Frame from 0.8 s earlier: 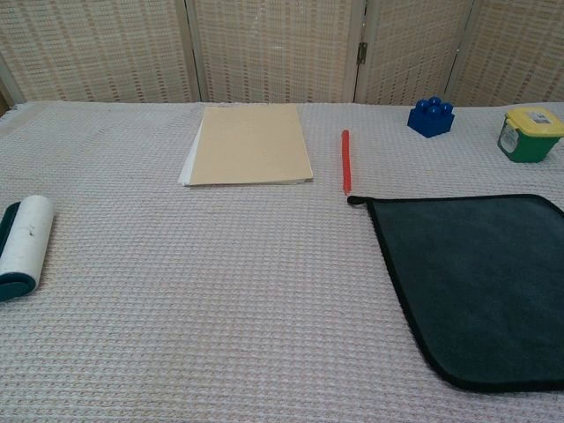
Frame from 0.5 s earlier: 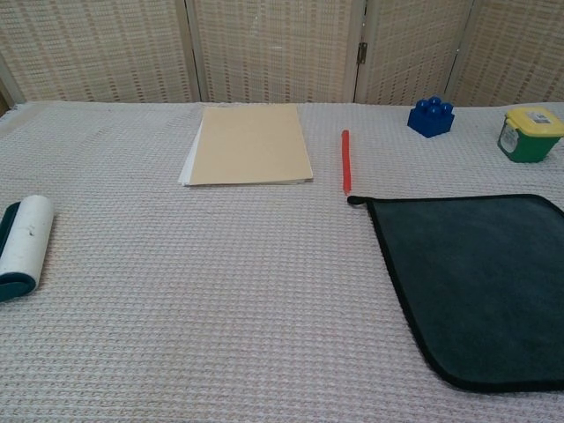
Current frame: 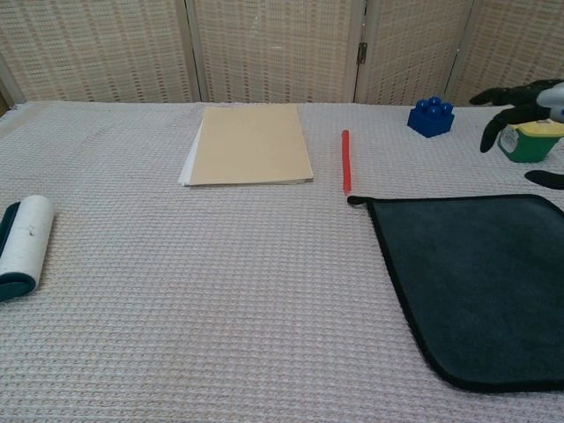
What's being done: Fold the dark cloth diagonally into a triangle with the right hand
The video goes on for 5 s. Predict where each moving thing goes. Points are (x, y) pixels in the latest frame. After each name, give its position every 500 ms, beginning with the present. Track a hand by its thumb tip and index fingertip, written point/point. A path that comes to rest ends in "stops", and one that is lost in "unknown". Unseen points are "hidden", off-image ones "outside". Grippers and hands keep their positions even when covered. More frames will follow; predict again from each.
dark cloth with yellow underside: (506, 287) (506, 287) (506, 287) (506, 287) (508, 287) (520, 296) (535, 304) (546, 309) (552, 312) (557, 314) (557, 314)
right robot hand: (526, 175)/(484, 150) (404, 196)/(380, 182) (381, 213)/(358, 201) (369, 203)/(366, 200) (377, 199)/(374, 196) (499, 243)/(495, 238) (562, 266)/(560, 261) outside outside outside outside

